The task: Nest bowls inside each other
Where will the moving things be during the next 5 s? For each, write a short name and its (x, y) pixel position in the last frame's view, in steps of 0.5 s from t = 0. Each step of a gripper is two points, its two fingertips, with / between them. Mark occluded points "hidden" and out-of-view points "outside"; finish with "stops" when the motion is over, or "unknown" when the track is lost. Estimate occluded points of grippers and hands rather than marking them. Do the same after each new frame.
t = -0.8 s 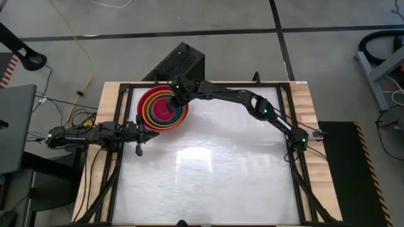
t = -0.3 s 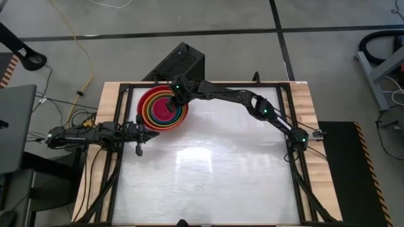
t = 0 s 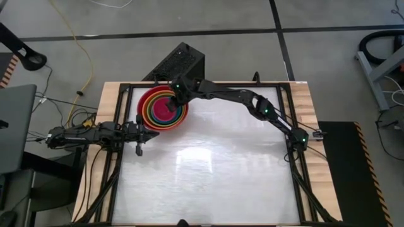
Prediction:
right gripper: (170, 112)/(173, 112) (171, 111)/(177, 112) (174, 110)/(178, 111) (181, 116)/(184, 117) (192, 126)/(194, 127) (204, 132)/(205, 132) (218, 130)/(219, 131) (232, 128)/(232, 129) (241, 127)/(241, 128) (246, 126)/(246, 128) (249, 123)/(249, 124)

